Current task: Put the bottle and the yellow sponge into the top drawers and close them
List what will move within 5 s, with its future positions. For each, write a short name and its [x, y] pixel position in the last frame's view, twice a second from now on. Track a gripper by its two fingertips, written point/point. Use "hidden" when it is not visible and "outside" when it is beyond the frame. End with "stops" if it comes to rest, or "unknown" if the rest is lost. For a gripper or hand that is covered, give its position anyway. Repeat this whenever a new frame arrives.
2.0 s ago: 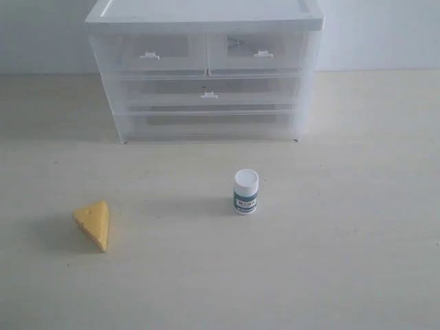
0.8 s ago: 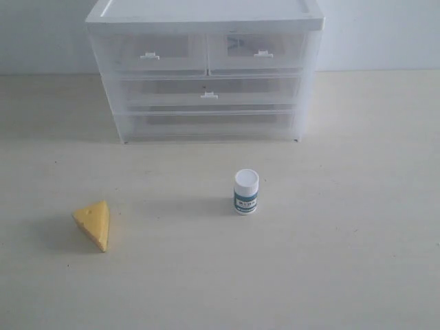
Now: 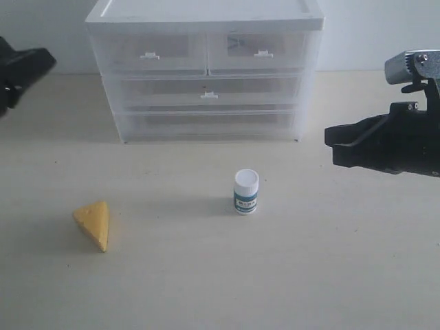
small clear plastic drawer: [152, 53] [152, 53] [152, 53] [152, 53] [152, 53] [152, 53] [149, 58] [145, 81] [145, 94] [146, 96] [146, 99]
robot's left gripper: [40, 78]/[41, 76] [144, 102]/[142, 74] [147, 82]/[143, 53] [152, 81]/[150, 59] [151, 81]/[150, 60] [149, 79]/[149, 75] [149, 86]/[149, 82] [150, 126]/[151, 123] [148, 144]/[149, 141] [162, 175]/[172, 158] [152, 179]/[152, 180]
robot's right gripper: [319, 157]/[319, 157] [318, 157]/[318, 157] [315, 155]/[315, 155] [313, 154]/[313, 154] [313, 154]/[313, 154] [313, 153]/[313, 153] [313, 153]/[313, 153] [313, 153]/[313, 153] [313, 153]/[313, 153] [313, 153]/[313, 153] [278, 159]/[278, 159]

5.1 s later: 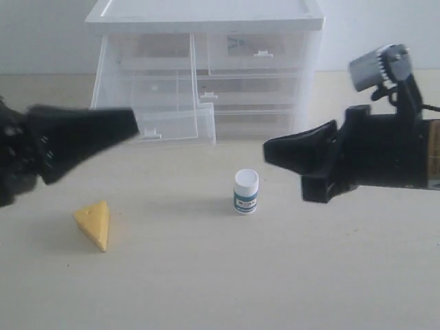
yellow triangular sponge: [94, 223] [94, 223] [93, 223] [63, 242] [70, 222] [101, 175] [132, 129] [132, 129] [130, 126] [130, 111] [132, 77]
small clear plastic drawer: [146, 100] [146, 100] [146, 100] [146, 100] [146, 100] [146, 102] [146, 103] [146, 103] [145, 102] [145, 92] [147, 70]
robot's left gripper: [120, 125]/[121, 126] outside outside outside outside outside outside [68, 149]/[70, 149] [118, 175]/[120, 176] [110, 136]/[112, 136] [133, 91]/[136, 92]
robot's right gripper: [250, 177]/[250, 177] [39, 322]/[92, 273] [47, 291]/[94, 251] [35, 288]/[59, 267] [80, 88]/[117, 71] [98, 102]/[122, 89] [86, 91]/[141, 66] outside [285, 7]/[286, 6] stops

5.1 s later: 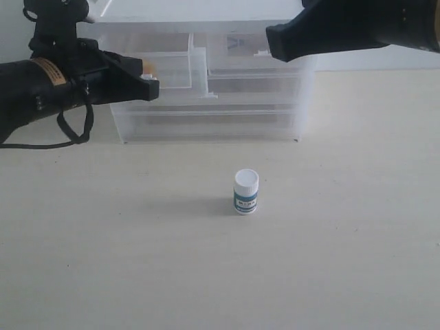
yellow triangular sponge: [132, 70] [135, 50] stops
small clear plastic drawer: [147, 66] [152, 53] stops
small clear plastic drawer: [259, 52] [259, 52] [259, 52] [259, 52] [259, 52] [259, 52] [259, 52] [259, 52] [264, 67] [271, 87] [275, 98]
robot's left gripper: [134, 83]/[136, 83] [135, 67]/[137, 68] [113, 41]/[115, 42] [1, 37]/[4, 37] [23, 57]/[26, 58] stops
robot's right gripper: [285, 10]/[286, 10] [285, 10]/[286, 9] [300, 26]/[300, 26] [315, 91]/[315, 92] [276, 78]/[288, 111] [259, 65]/[264, 101] [246, 61]/[251, 95] [244, 78]/[245, 80] [249, 103]/[249, 105] [253, 137]/[258, 144] [229, 247]/[266, 228]

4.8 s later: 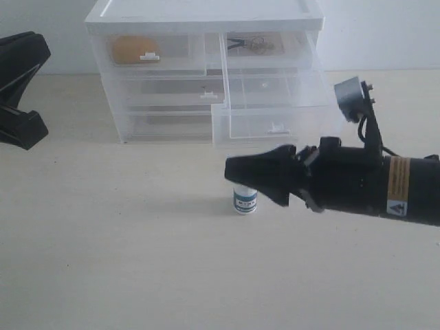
white bottle with teal label: [245, 192] [250, 189] [256, 144] [281, 56] [276, 109] [275, 109] [267, 104] [264, 111] [263, 111] [296, 118] hidden
robot's right gripper: [214, 194]/[245, 197] [209, 231]/[248, 205] [209, 165]/[239, 146] [240, 90]/[281, 81] [269, 136]/[271, 135] [262, 126]/[264, 125] [242, 101]/[243, 100] [268, 57]/[270, 57] [250, 122]/[252, 121] [270, 99]/[272, 99] [264, 143]/[266, 142]

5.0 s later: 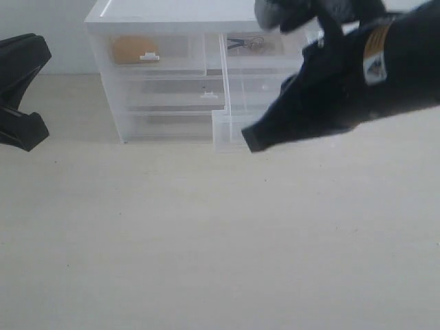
white bottle with teal label: hidden [296, 118] hidden hidden [283, 104] [282, 102] [289, 93] [289, 85] [286, 84] hidden hidden
small clear plastic drawer: [276, 102] [276, 102] [276, 102] [275, 101] [268, 92] [265, 87] [270, 83] [270, 78] [267, 72] [264, 62] [259, 52]
robot's right gripper: [264, 143]/[266, 142] [264, 150]/[266, 149] [258, 152]/[260, 151] [255, 158]/[257, 157] [256, 101]/[258, 100] [244, 112]/[246, 110] [269, 130]/[271, 129] [262, 75]/[264, 74] [253, 106]/[255, 105] [257, 92]/[259, 91] [250, 69]/[252, 68]

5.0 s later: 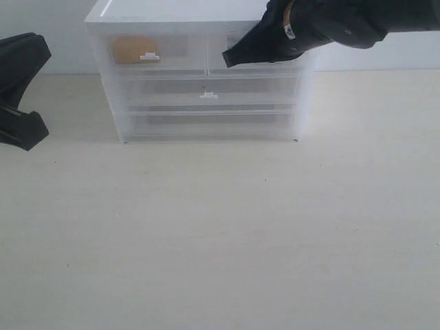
robot's left gripper: [25, 57]/[28, 58] [25, 56]/[28, 57] [25, 56]/[28, 57] [25, 56]/[28, 57] [25, 56]/[28, 57] outside outside stops
robot's right gripper: [250, 69]/[252, 68] [373, 190]/[375, 189] [385, 256]/[386, 255] outside outside stops

